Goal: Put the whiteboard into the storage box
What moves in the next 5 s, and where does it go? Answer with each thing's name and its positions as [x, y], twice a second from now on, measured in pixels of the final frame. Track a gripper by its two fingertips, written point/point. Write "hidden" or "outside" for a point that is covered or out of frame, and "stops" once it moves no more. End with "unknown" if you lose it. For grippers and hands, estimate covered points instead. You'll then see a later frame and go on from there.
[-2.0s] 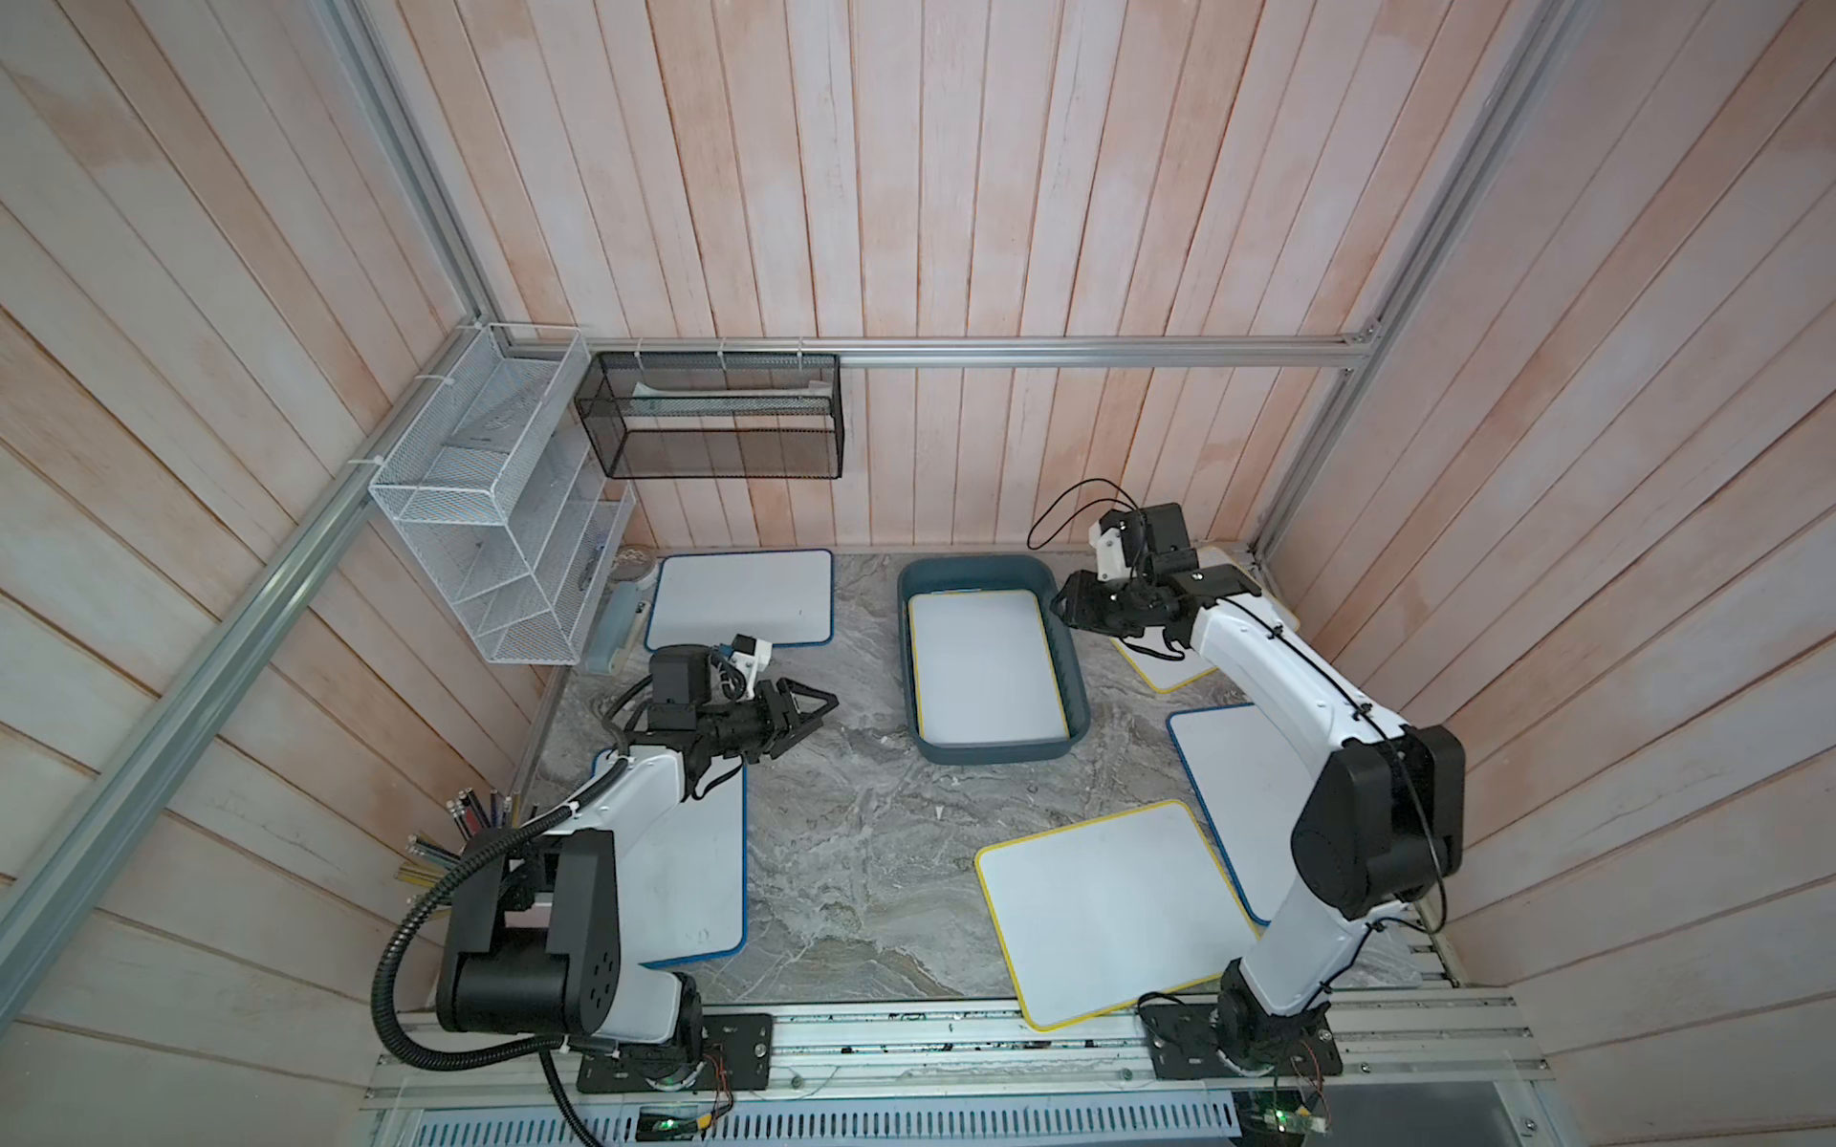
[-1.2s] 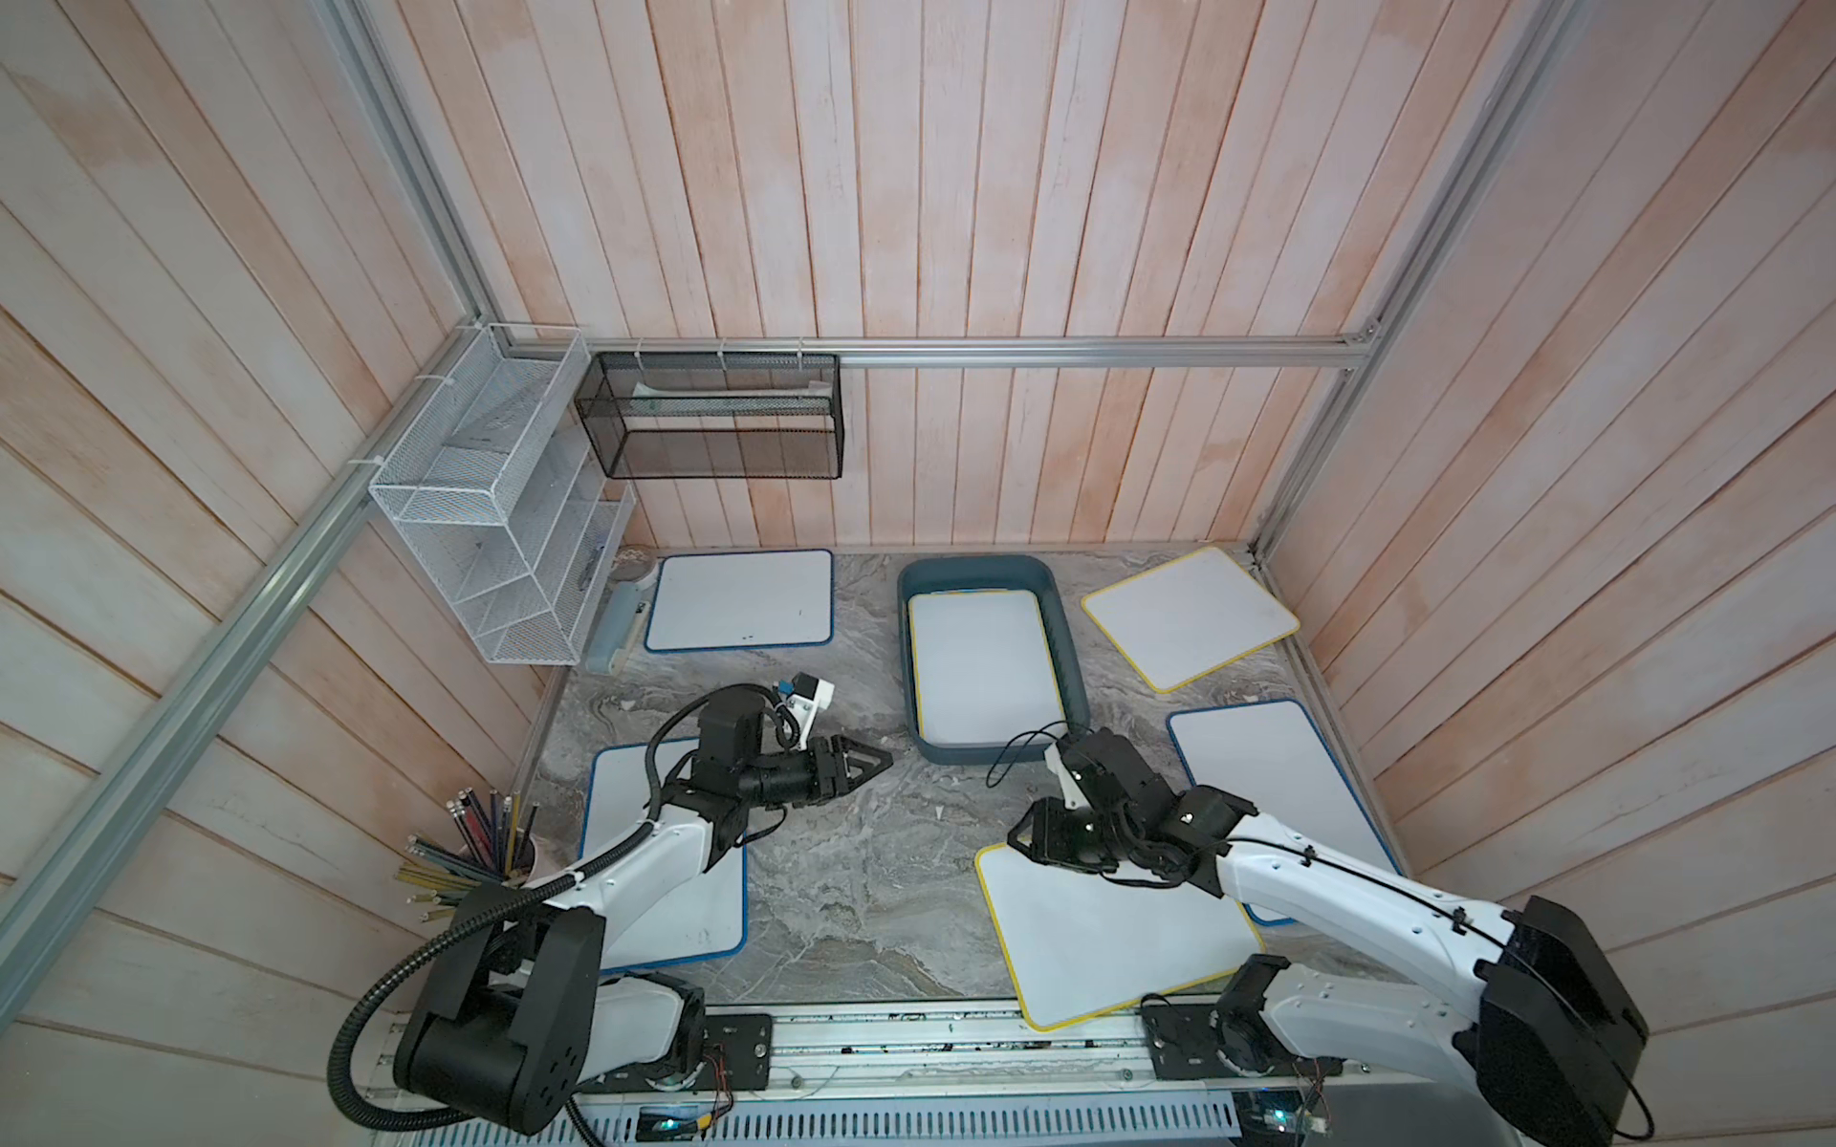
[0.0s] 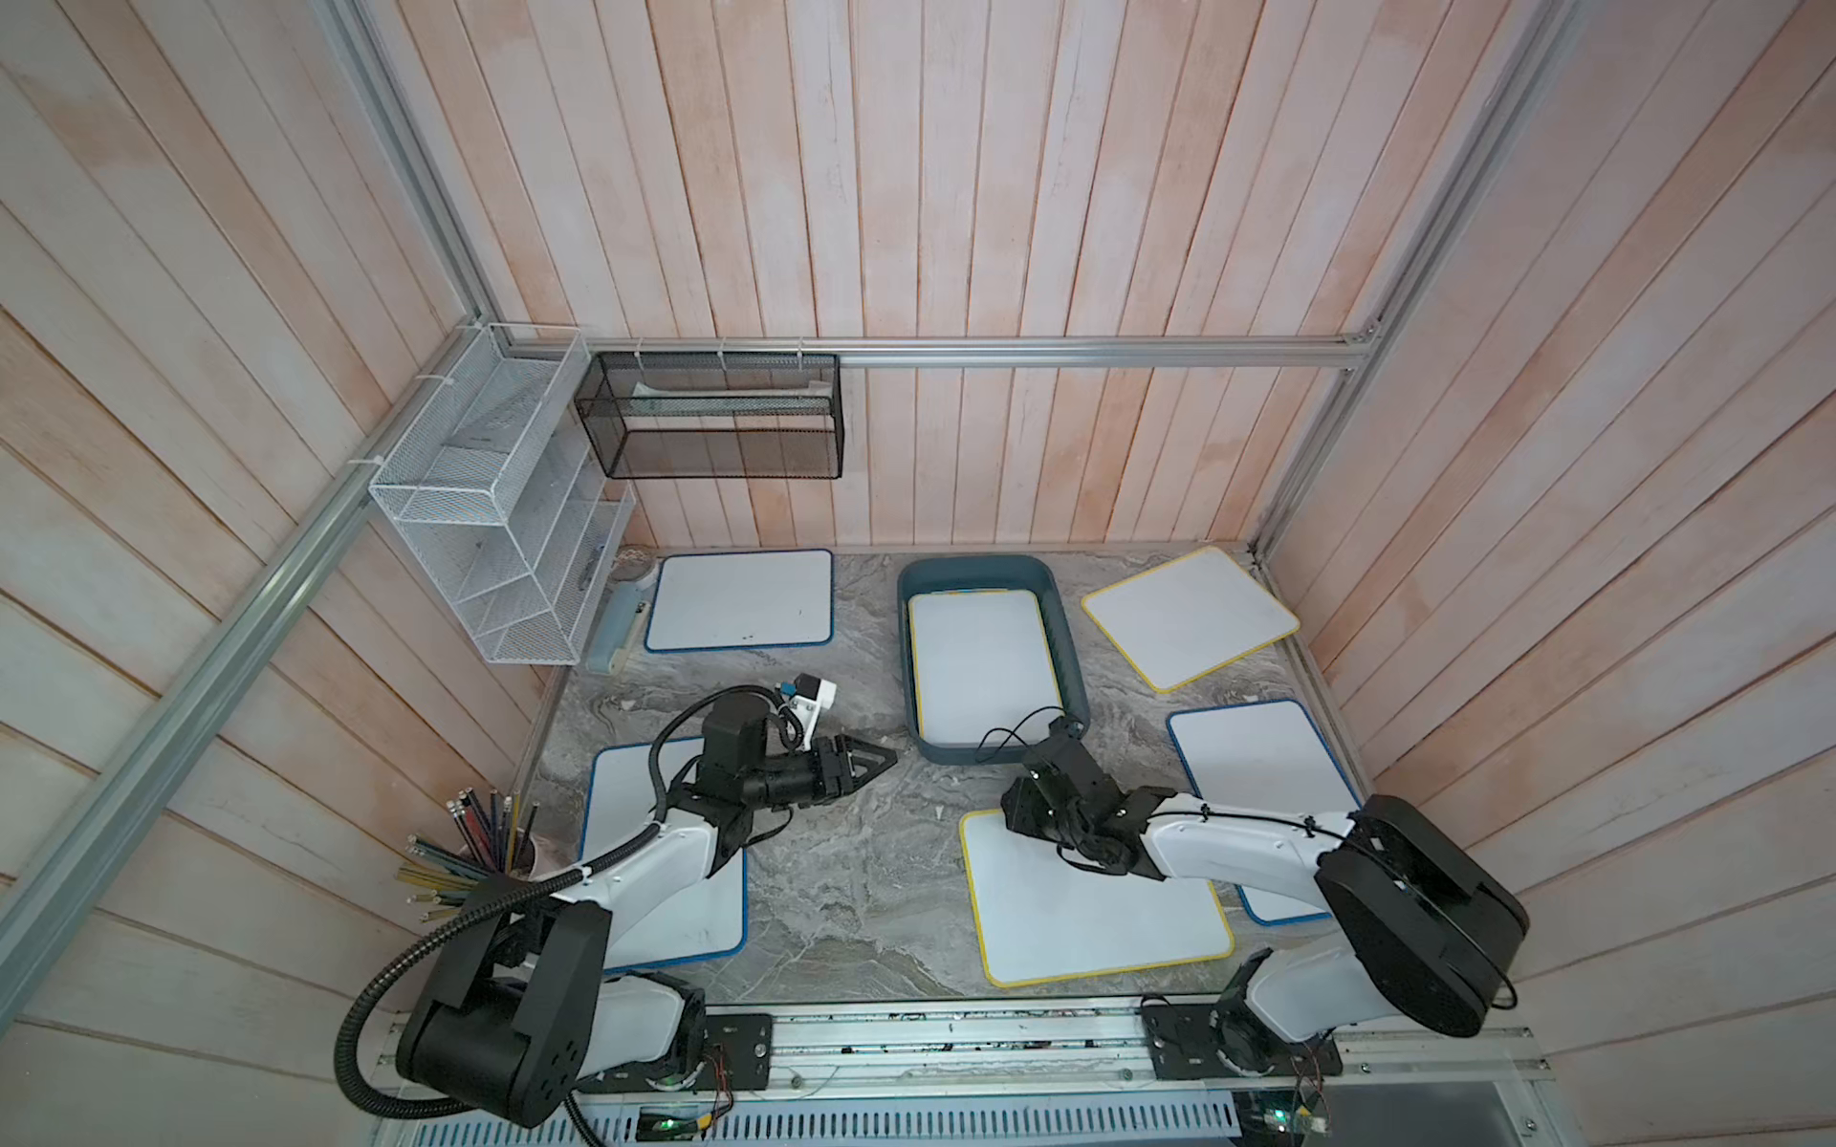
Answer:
yellow-framed whiteboard: [1093, 889] [1079, 869] [1079, 869] [1065, 872] [1009, 869] [947, 859] [926, 860] [924, 857] [925, 844] [929, 830] [926, 805]
robot's left gripper: [879, 765]/[895, 757] [871, 780]/[889, 771] [886, 844]/[910, 834] [910, 874]/[941, 864] [887, 862]/[920, 847] [817, 817]/[848, 797] [806, 835]/[843, 817] [812, 838]/[851, 818] [820, 812]/[856, 791] stops
robot's right gripper: [1005, 800]/[1029, 807] [986, 780]/[1010, 784] [1143, 813]/[1167, 832] [1176, 813]/[1207, 840] [1085, 813]/[1115, 832] [1015, 804]/[1044, 820] [1035, 839]/[1064, 853] [1016, 837]/[1042, 851] [1022, 839]/[1044, 855] [1033, 812]/[1047, 829] [1033, 767]/[1038, 778]

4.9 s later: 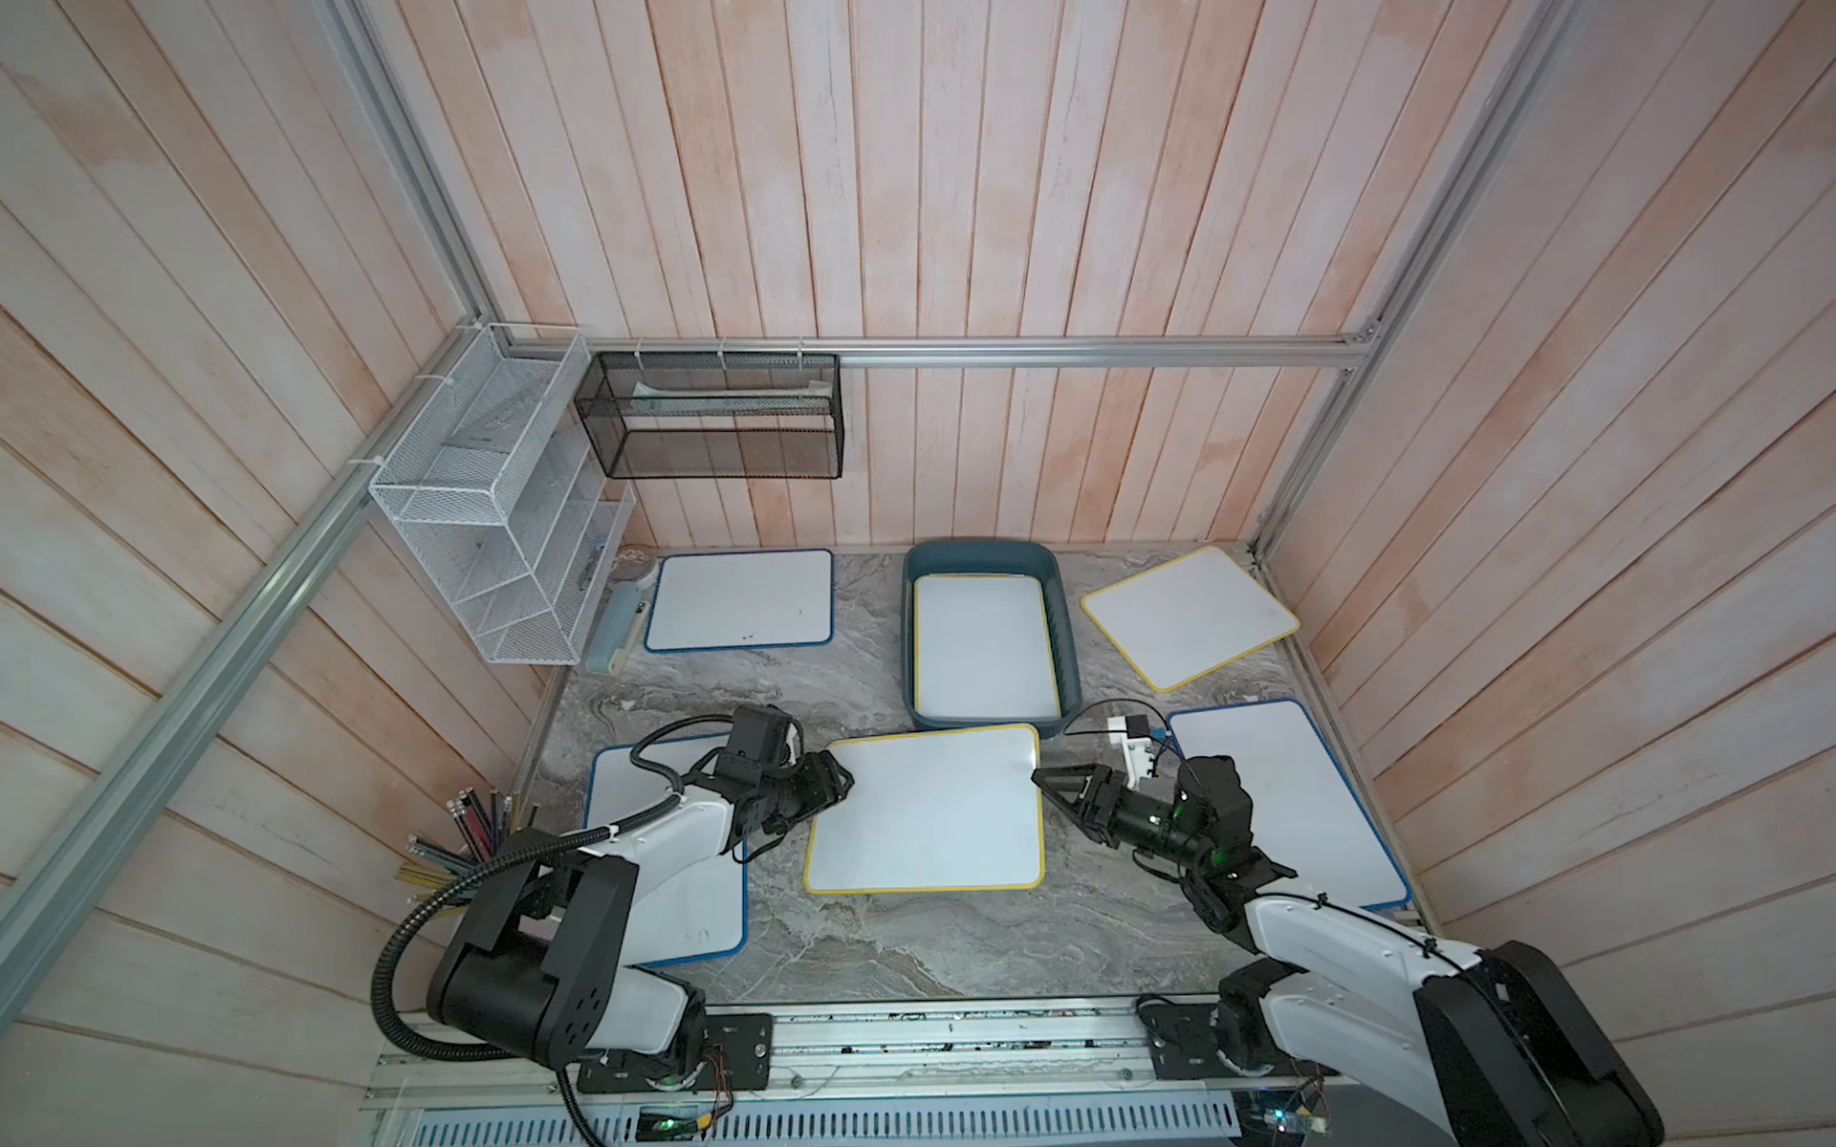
yellow-framed whiteboard: [927, 812] [931, 797] [982, 832] [986, 837] [978, 835] [972, 826] [966, 828] [964, 818] [967, 788] [945, 751] [946, 737]
teal storage box: [990, 637] [990, 634] [990, 634] [990, 634] [990, 634] [990, 633] [987, 629] [987, 623] [990, 612] [998, 600] [998, 599]
yellow-framed whiteboard: [984, 645] [984, 642] [984, 642] [984, 642] [984, 642] [984, 642] [982, 638] [981, 629] [984, 620] [992, 609] [993, 608]
robot's left gripper: [819, 805]/[855, 785] [824, 800]/[859, 780] [858, 820]/[889, 799] [857, 827]/[889, 806] [853, 834]/[886, 813] [855, 837]/[886, 813] [849, 848]/[878, 814] [854, 832]/[880, 798] [859, 791]/[878, 764] [891, 709]/[897, 705] [882, 704]/[882, 699]
robot's right gripper: [1033, 775]/[1041, 789] [1026, 747]/[1027, 753] [993, 764]/[994, 773] [1061, 746]/[1082, 761] [1070, 815]/[1097, 831] [1050, 788]/[1073, 803] [1040, 782]/[1061, 796] [1041, 773]/[1062, 786] [1044, 763]/[1066, 776] [1012, 792]/[1029, 804] [999, 810]/[1013, 824]

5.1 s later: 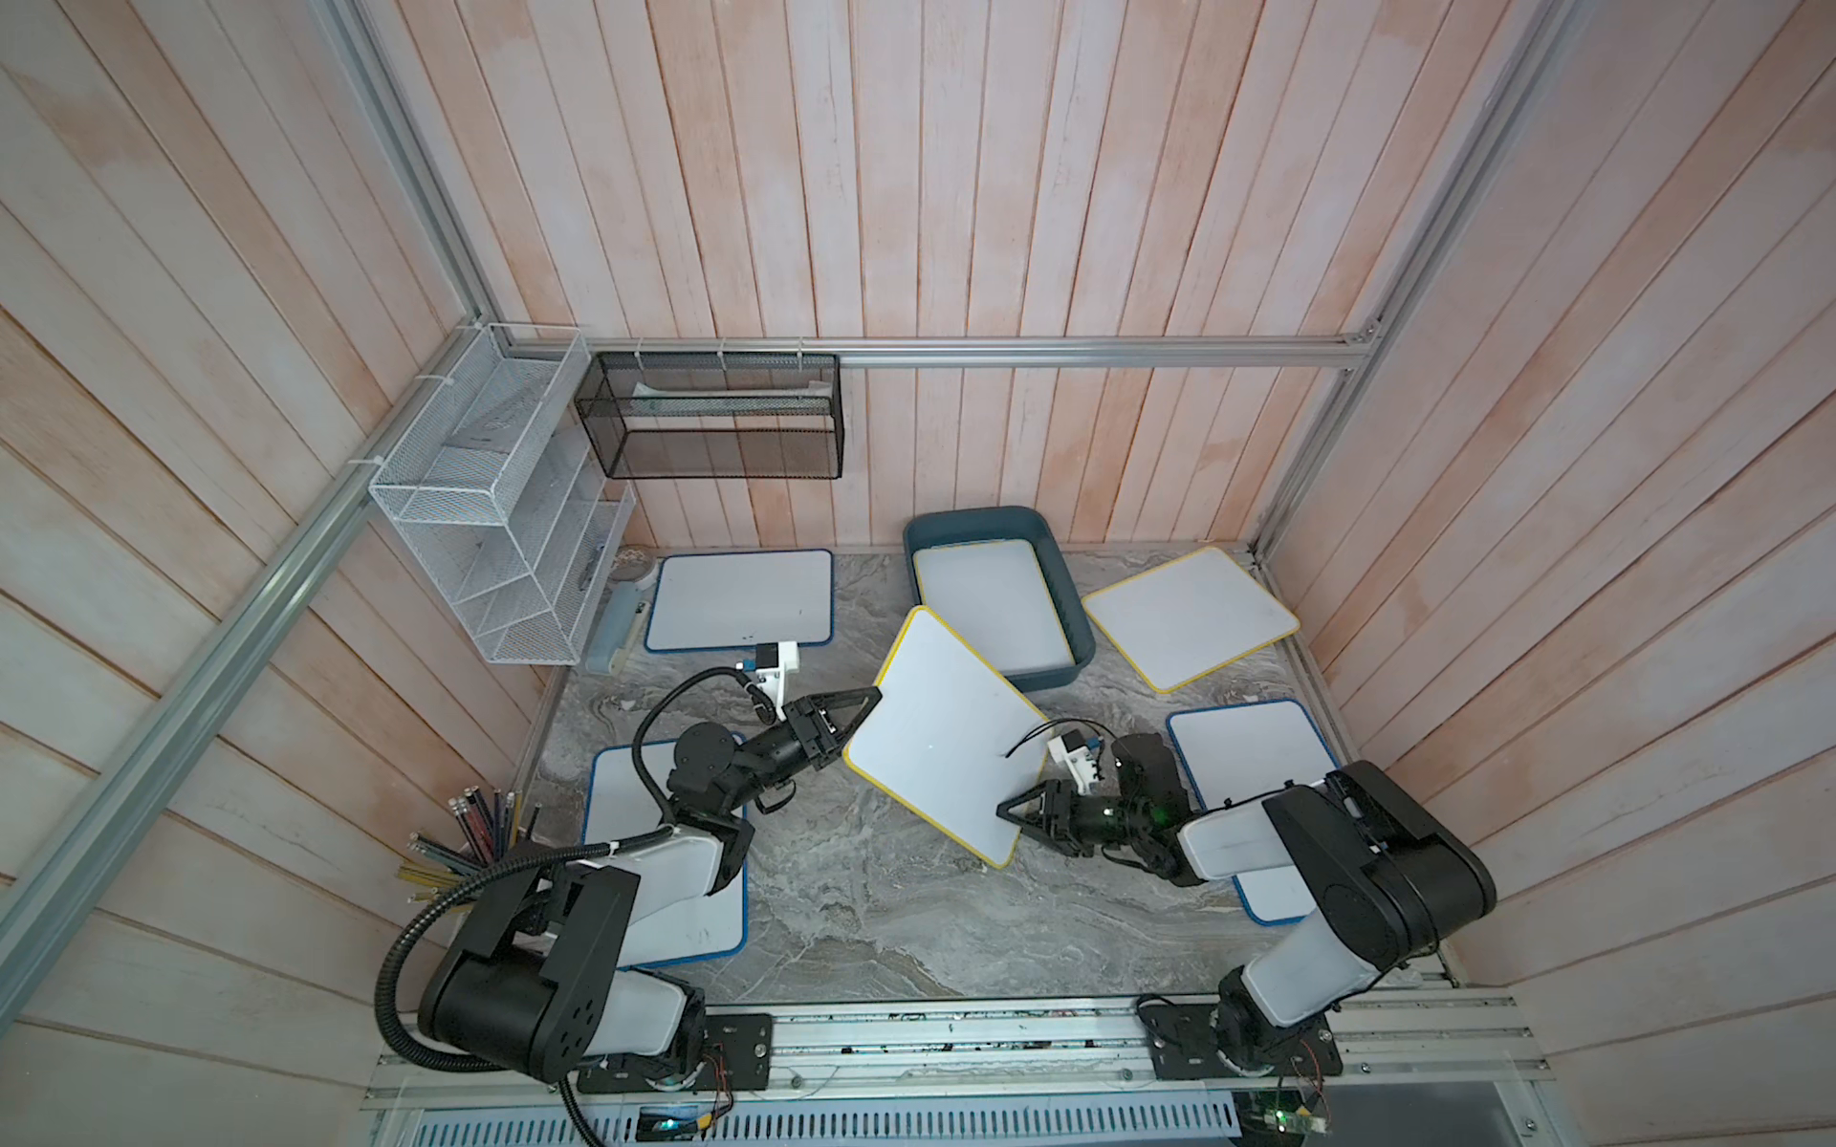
yellow-framed whiteboard: [947, 734] [939, 739] [913, 742] [876, 742] [891, 692] [909, 664] [932, 686] [937, 698] [946, 700] [995, 652] [1027, 595]
robot's left gripper: [882, 700]/[882, 696] [885, 724]/[891, 723] [862, 735]/[864, 735] [807, 730]/[808, 729] [810, 685]/[811, 684] [821, 642]/[822, 642] [855, 654]/[855, 653] [854, 656]/[854, 656] [829, 651]/[836, 630] [779, 641]/[789, 617] [776, 683]/[791, 660]
robot's right gripper: [998, 812]/[1012, 826] [985, 827]/[999, 841] [981, 832]/[996, 846] [996, 820]/[1012, 833] [1027, 768]/[1041, 780] [1092, 646]/[1102, 659] [1013, 647]/[1019, 656] [991, 668]/[991, 669] [1000, 677]/[999, 678] [1045, 634]/[1045, 635] [1085, 568]/[1086, 569]

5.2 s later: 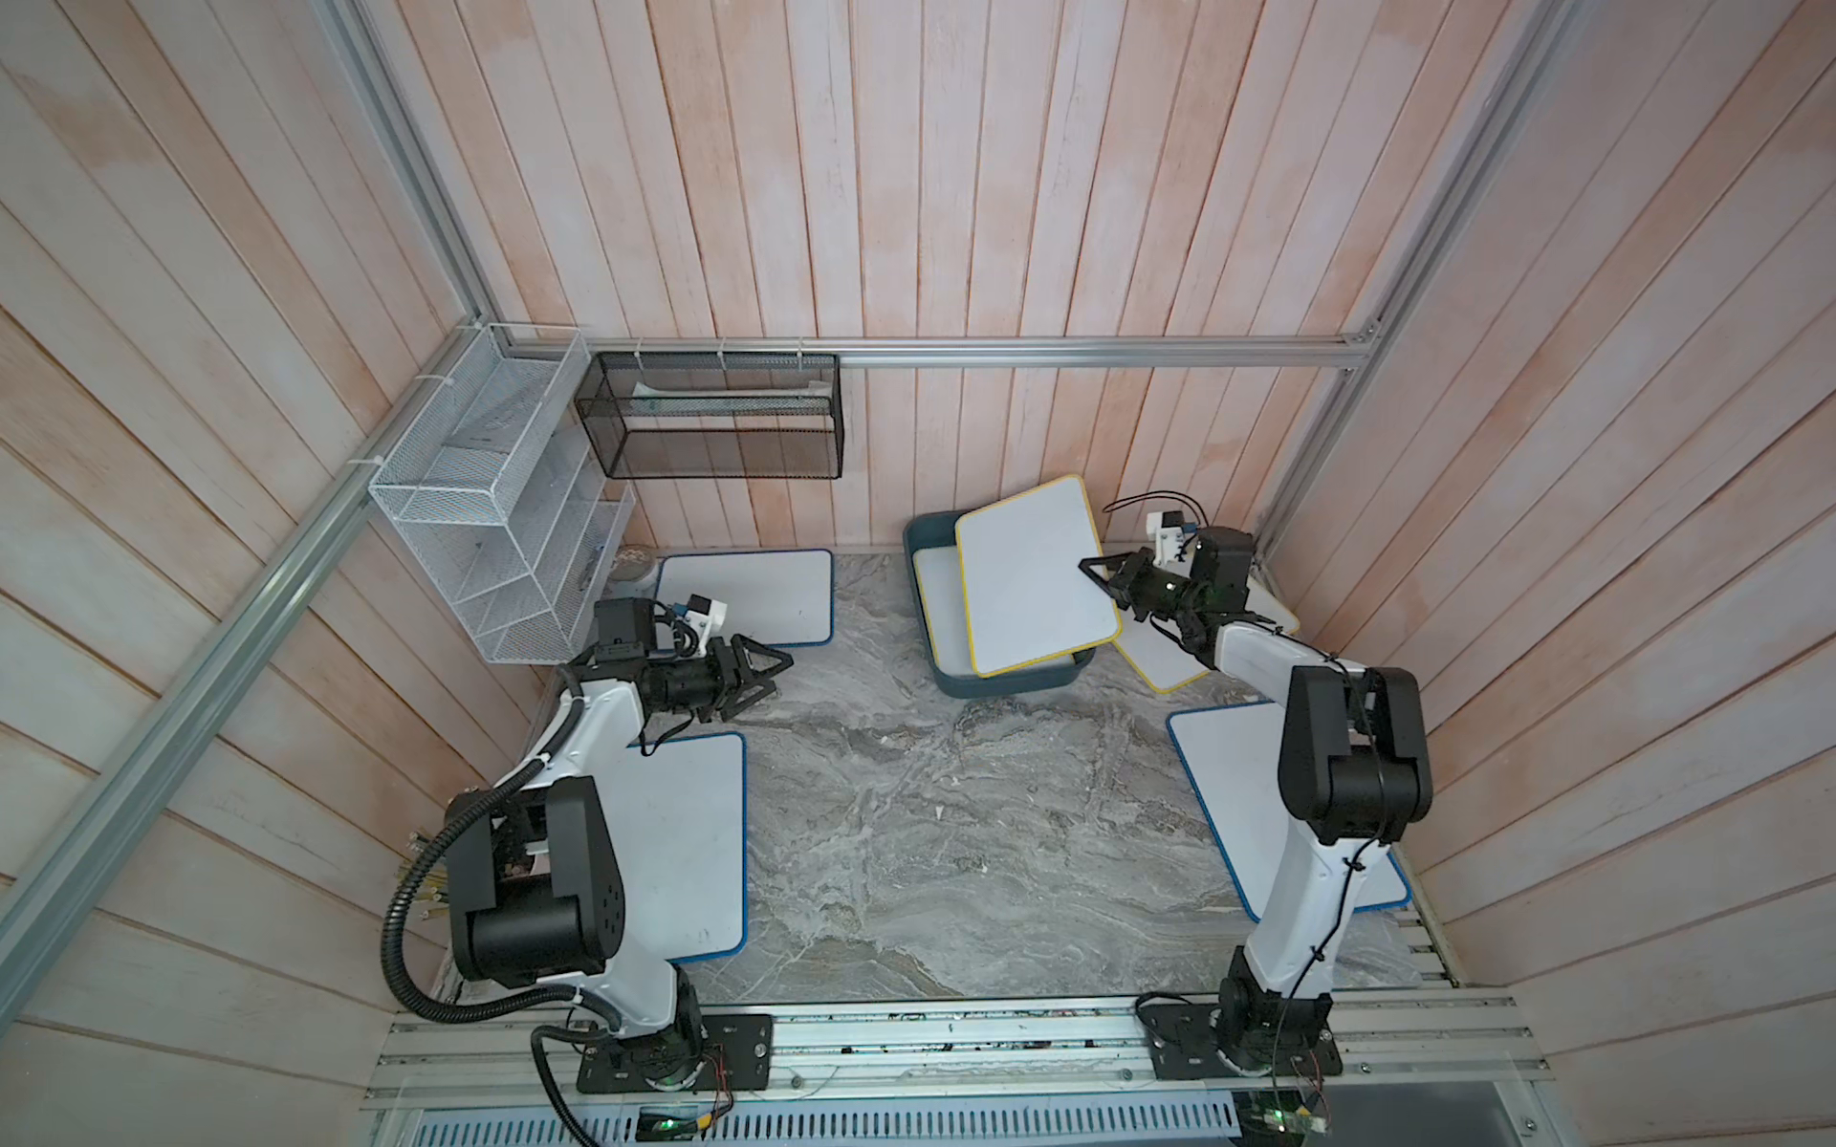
yellow-framed whiteboard: [1033, 576] [1006, 584] [984, 595] stops
robot's left gripper: [775, 683]/[791, 660] [774, 683]/[791, 661] [775, 686]/[791, 664] [777, 687]/[795, 665] [780, 710]/[806, 690] [651, 753]/[694, 728] [624, 784]/[662, 748] [577, 776]/[620, 741] [583, 797]/[623, 760] [588, 804]/[625, 766] [573, 824]/[611, 785]
robot's right gripper: [1081, 563]/[1082, 564] [1043, 574]/[1044, 576] [1016, 572]/[1031, 585] [1086, 579]/[1113, 590] [1065, 676]/[1095, 684] [931, 714]/[960, 712] [889, 719]/[915, 714] [895, 710]/[921, 706] [901, 707]/[926, 703] [910, 699]/[936, 696] [916, 697]/[941, 695]

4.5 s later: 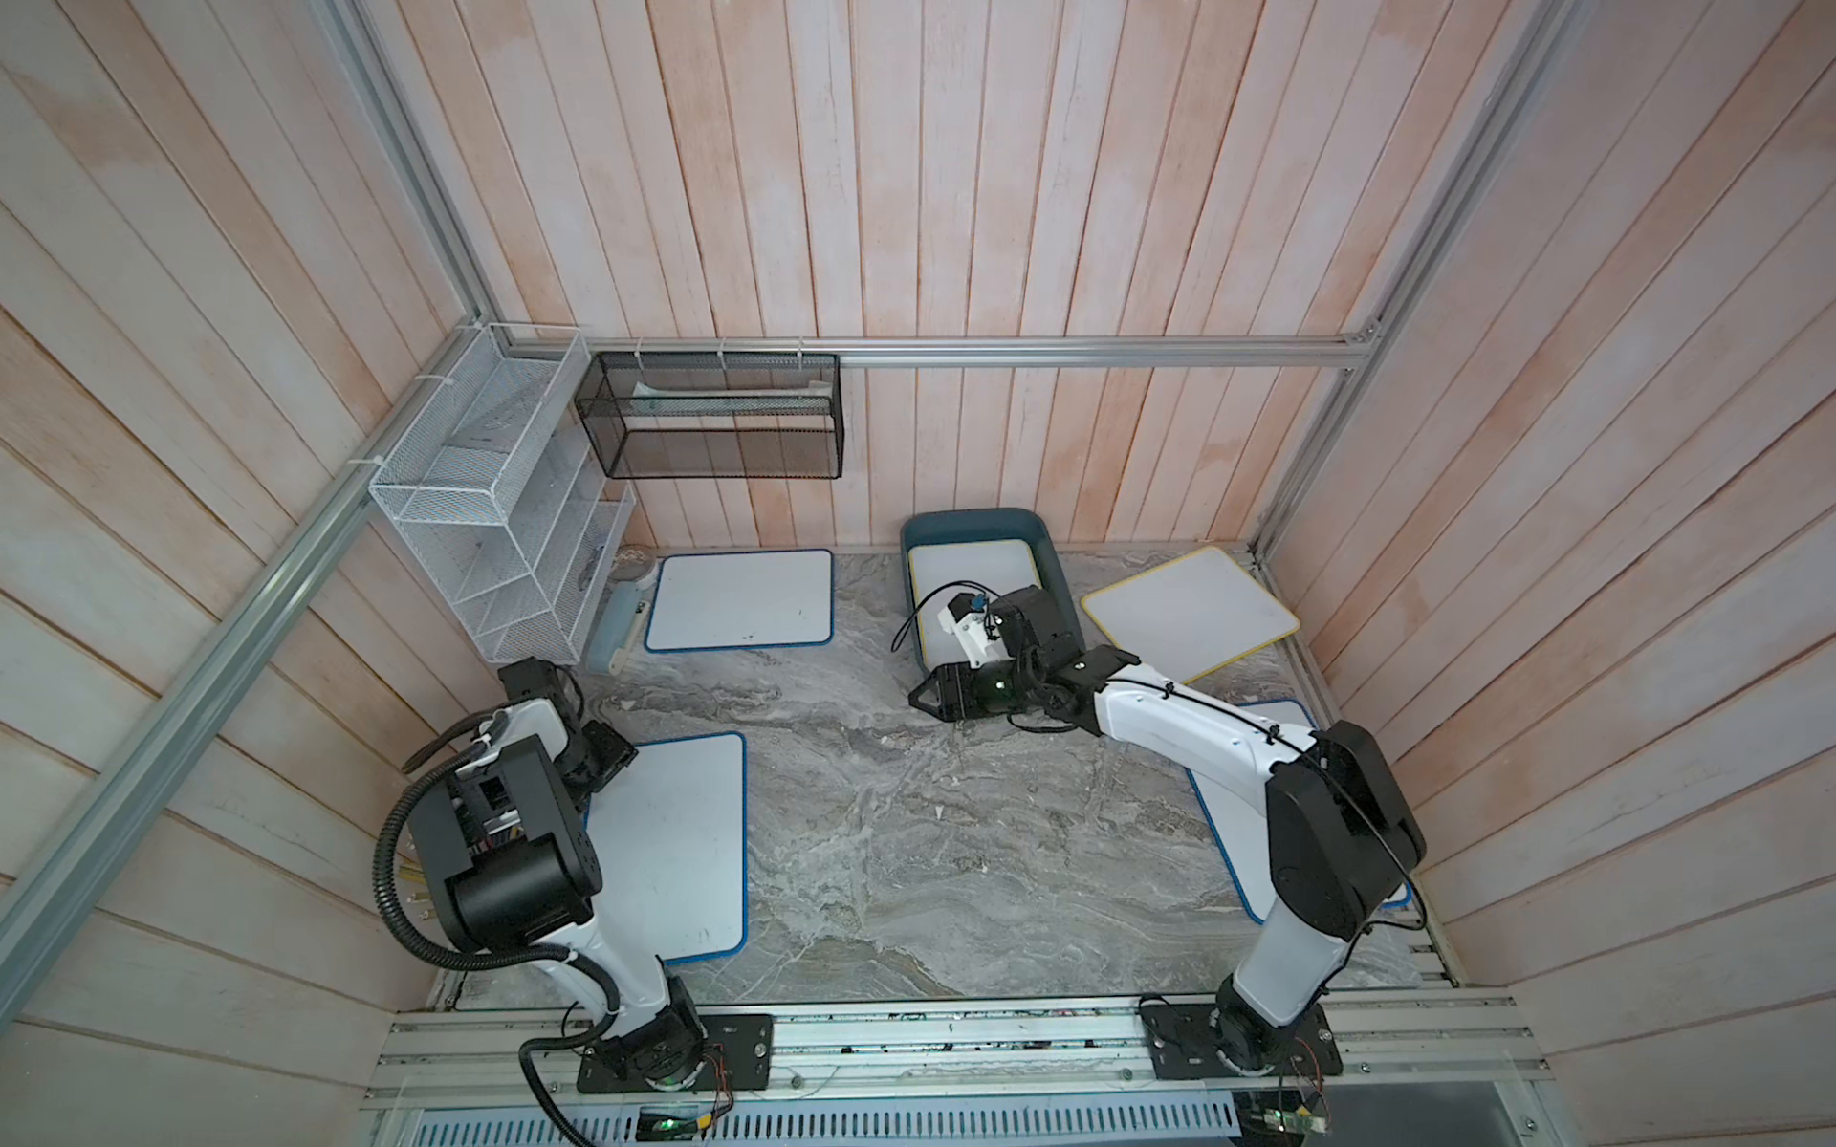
blue-framed whiteboard: [660, 852] [684, 850] [709, 849] [725, 851] [736, 855] [745, 856] [766, 863] [766, 863] [766, 863] [784, 850] [810, 832]
robot's left gripper: [588, 804]/[625, 766] [573, 824]/[611, 785] [619, 810]/[656, 773] [670, 801]/[705, 765] [671, 804]/[708, 770] [683, 805]/[718, 771] [707, 802]/[743, 769] [707, 802]/[743, 769] [707, 802]/[743, 770] [708, 803]/[744, 771] [723, 796]/[760, 766]
robot's right gripper: [910, 699]/[936, 696] [916, 697]/[941, 695] [924, 691]/[950, 689] [874, 777]/[899, 774] [826, 821]/[851, 819] [799, 773]/[821, 772] [858, 768]/[882, 766] [834, 816]/[858, 812] [867, 817]/[891, 815] [852, 781]/[875, 783] [836, 727]/[858, 730]

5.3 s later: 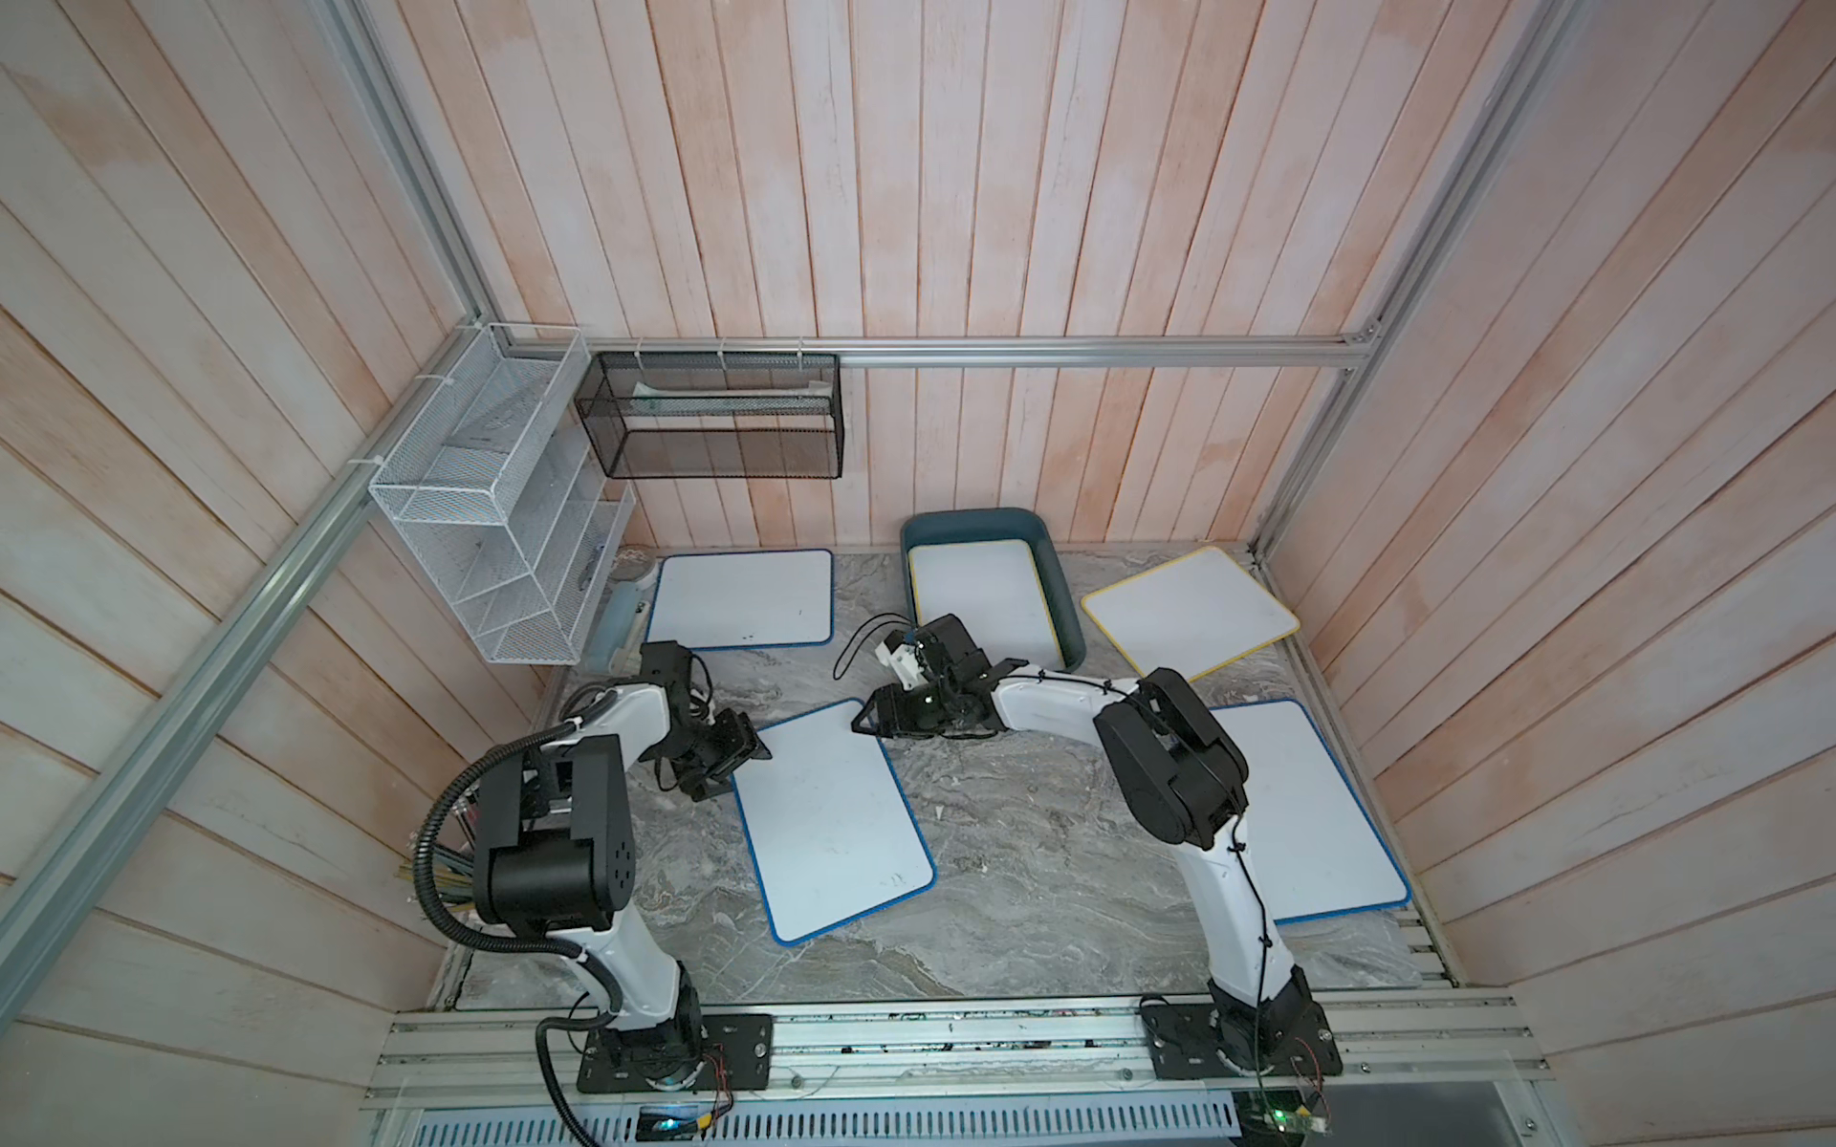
blue-framed whiteboard: [829, 820] [832, 820] [843, 829] [841, 832] [845, 812] [850, 793] [855, 774] [860, 769] [851, 773] stops
robot's left gripper: [734, 787]/[771, 758] [736, 833]/[776, 805] [770, 889]/[814, 859] [771, 897]/[812, 861] [773, 895]/[812, 857] [785, 884]/[823, 847] [776, 810]/[813, 777] [767, 780]/[798, 744] [767, 768]/[798, 734] [760, 763]/[795, 733] [761, 784]/[800, 756]
robot's right gripper: [851, 727]/[874, 728] [874, 755]/[899, 753] [877, 785]/[902, 785] [872, 783]/[896, 785] [871, 773]/[892, 780] [848, 779]/[863, 788] [899, 767]/[922, 772] [911, 711]/[937, 712] [903, 765]/[928, 766] [910, 771]/[933, 776] [891, 758]/[911, 767]

